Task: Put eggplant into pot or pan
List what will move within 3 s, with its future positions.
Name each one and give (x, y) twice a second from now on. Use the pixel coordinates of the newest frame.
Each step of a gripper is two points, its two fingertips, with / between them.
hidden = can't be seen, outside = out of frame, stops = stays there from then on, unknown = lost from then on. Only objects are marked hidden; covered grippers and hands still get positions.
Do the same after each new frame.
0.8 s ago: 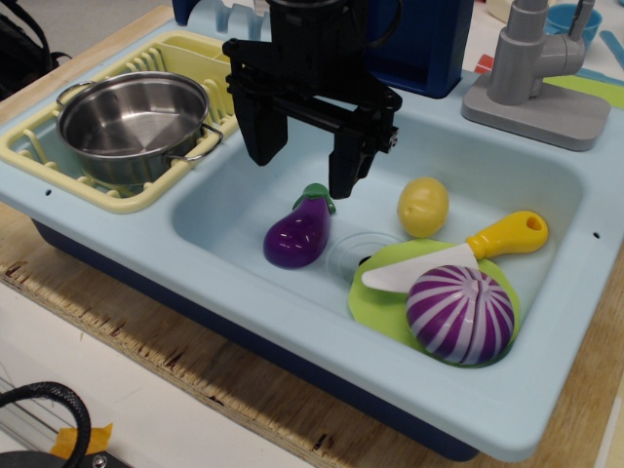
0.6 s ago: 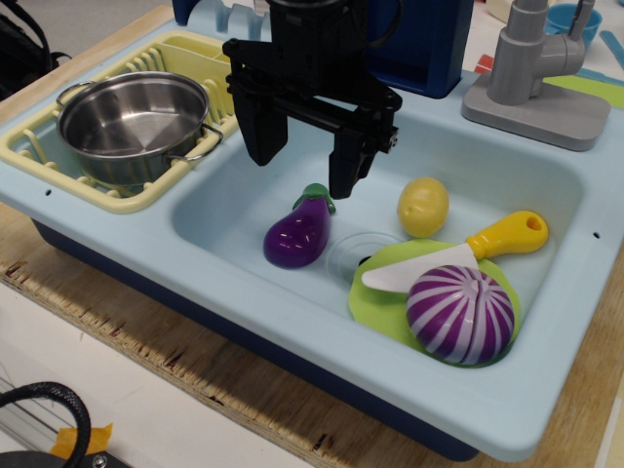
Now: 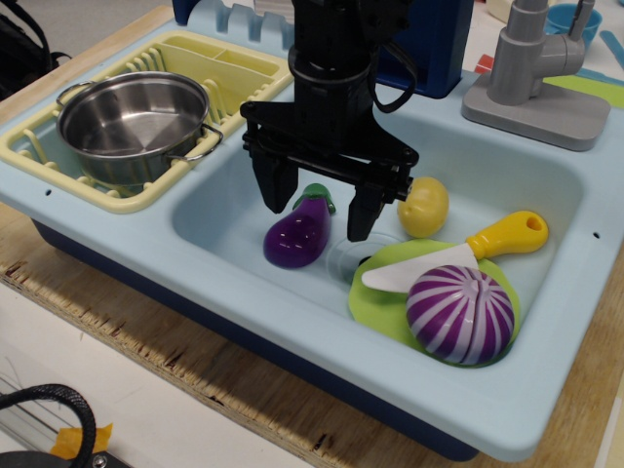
purple toy eggplant: (300, 229) (301, 229) (304, 231) (308, 233) (311, 235) (291, 164) (234, 80)
black robot gripper: (277, 212)/(356, 240) (278, 227)/(352, 254) (279, 234)/(349, 258) (280, 241)/(346, 262) (281, 248)/(342, 266) (258, 177)/(324, 196) (202, 95)/(270, 111)

